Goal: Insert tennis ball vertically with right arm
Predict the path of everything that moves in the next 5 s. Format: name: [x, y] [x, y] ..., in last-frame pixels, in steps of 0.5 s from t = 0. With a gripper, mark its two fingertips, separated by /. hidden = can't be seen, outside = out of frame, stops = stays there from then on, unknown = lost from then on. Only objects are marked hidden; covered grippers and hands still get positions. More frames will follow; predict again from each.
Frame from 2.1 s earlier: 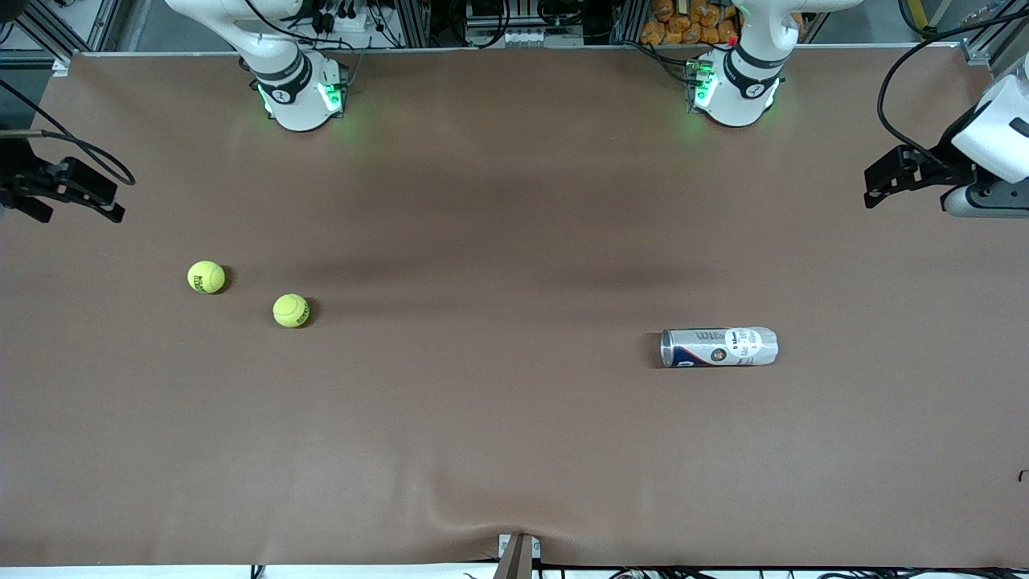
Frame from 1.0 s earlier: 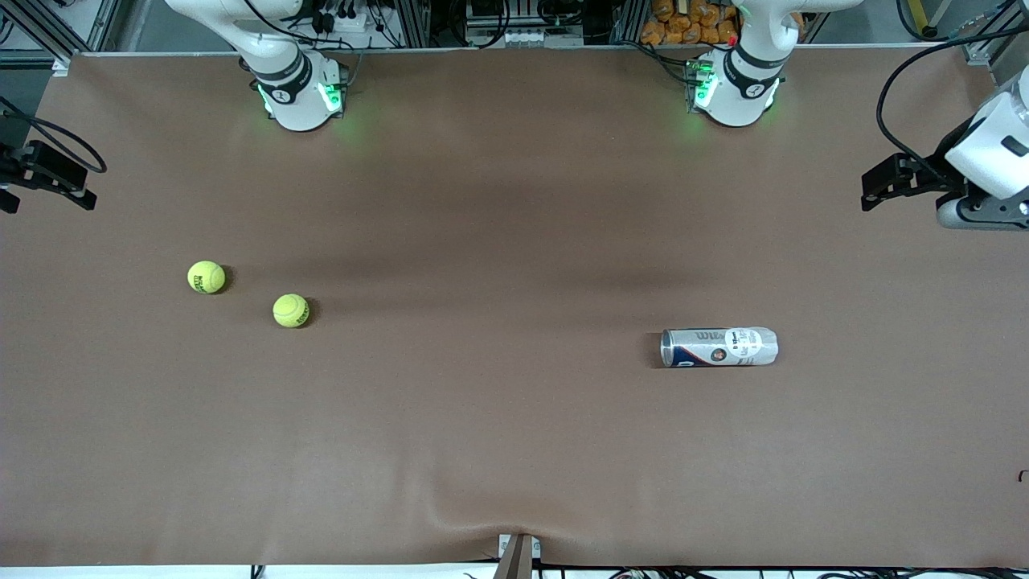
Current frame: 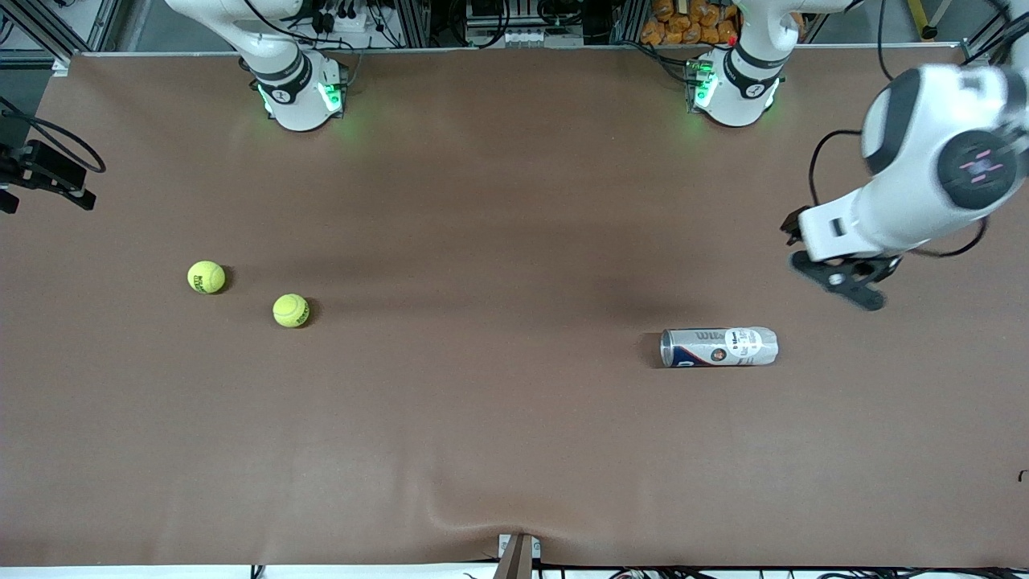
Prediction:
tennis ball can: [719, 347] [719, 347] [719, 347] [719, 347] [719, 347] [719, 346] [719, 345] [692, 346] [594, 344] [489, 324] [446, 308]
robot's left gripper: [794, 243]/[846, 271] [750, 279]/[786, 317] [735, 303]/[755, 343] [736, 313]/[748, 354] [733, 319]/[742, 360] [732, 321]/[740, 362] [737, 328]/[743, 360] [725, 336]/[731, 366] [621, 333]/[631, 363] [472, 316]/[489, 342] [436, 306]/[454, 333]

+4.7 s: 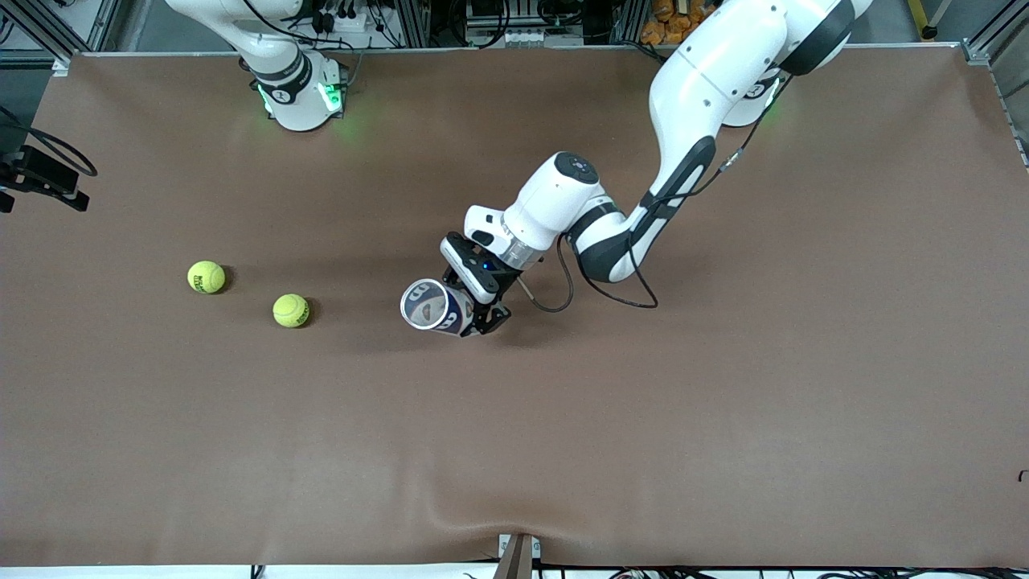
yellow tennis ball: [291, 310] [291, 310] [291, 310] [291, 310] [291, 310] [291, 310] [291, 310] [295, 310] [313, 306] [331, 302] [362, 297]
robot's left gripper: [444, 308]/[462, 335] [438, 304]/[455, 331] [441, 303]/[456, 329] [445, 303]/[460, 329] [446, 297]/[466, 332] [451, 299]/[471, 334] [452, 295]/[472, 330] [454, 290]/[474, 326] [453, 290]/[473, 325] [455, 295]/[473, 327] [457, 298]/[473, 327]
robot's right gripper: [14, 207]/[84, 205] [15, 207]/[85, 206] [60, 240]/[122, 238] [109, 282]/[163, 281] [168, 296]/[213, 300] [229, 306]/[272, 311] [252, 308]/[292, 314] [265, 308]/[304, 314] [268, 312]/[295, 318] [276, 304]/[303, 319] [358, 285]/[382, 308]

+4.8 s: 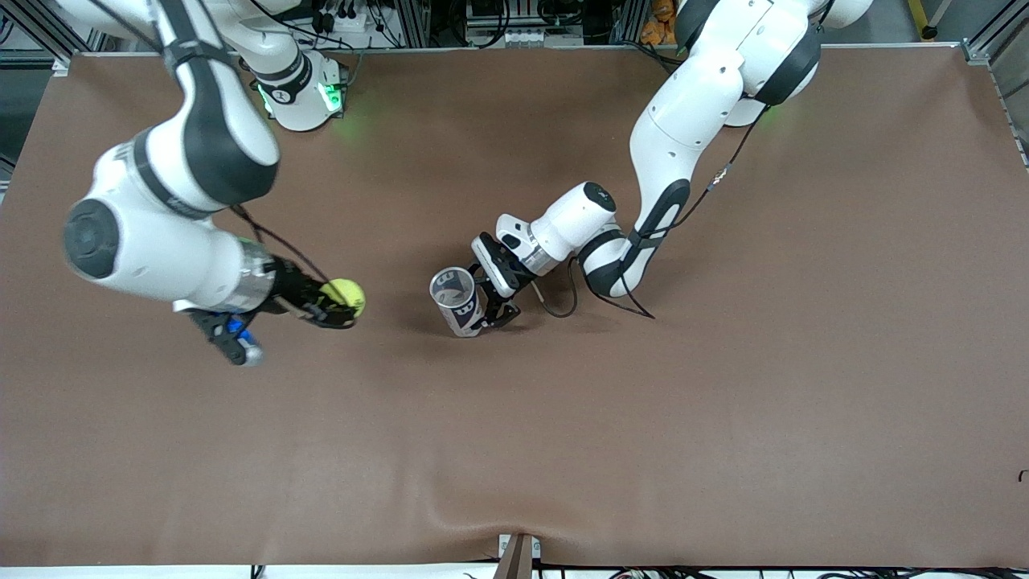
yellow tennis ball: [342, 299] [398, 293] [452, 287] [460, 300] [461, 312] stops
yellow tennis ball: hidden hidden [206, 277] [206, 277] hidden [206, 277] [206, 277] [206, 277] [200, 278] [212, 294] [306, 306]
robot's right gripper: [325, 292]/[350, 314] [406, 277]/[430, 300] [435, 277]/[458, 300] [420, 272]/[454, 306] [262, 299]/[301, 329] [158, 304]/[201, 319] [163, 285]/[203, 294] [177, 274]/[214, 283] [189, 272]/[215, 278] [180, 292]/[206, 303] [293, 292]/[315, 314]

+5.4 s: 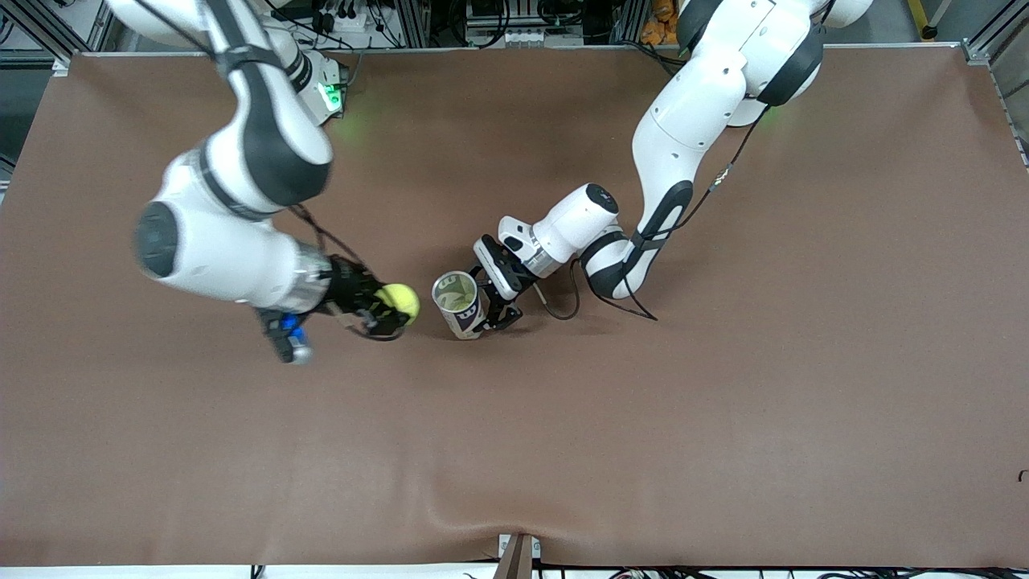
yellow tennis ball: [397, 304] [422, 303] [448, 303] [460, 306] stops
robot's left gripper: [458, 300]/[474, 329] [457, 300]/[474, 330] [458, 301]/[474, 330] [458, 301]/[474, 330] [458, 301]/[474, 330] [458, 301]/[474, 330] [457, 296]/[478, 332] [458, 294]/[479, 330] [484, 292]/[503, 329] [516, 307]/[538, 344] [558, 351]/[589, 385]
robot's right gripper: [388, 291]/[408, 318] [439, 270]/[460, 295] [438, 269]/[467, 306] [345, 304]/[375, 344] [195, 342]/[232, 367] [117, 278]/[169, 294] [82, 213]/[143, 217] [40, 189]/[111, 194] stops

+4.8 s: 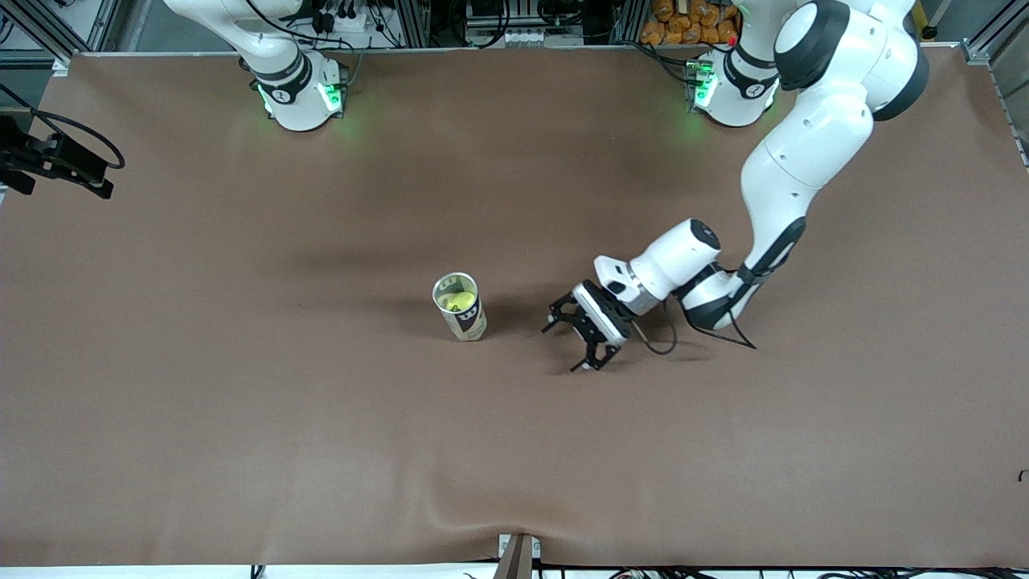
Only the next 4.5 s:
robot's left gripper: [546, 335]/[572, 370] [570, 385]/[607, 414] [580, 417]/[623, 436] [587, 421]/[632, 432] [608, 403]/[657, 408] [679, 337]/[739, 336] [839, 256]/[906, 250] [890, 183]/[959, 179] [878, 171]/[950, 169] [892, 153]/[968, 151]

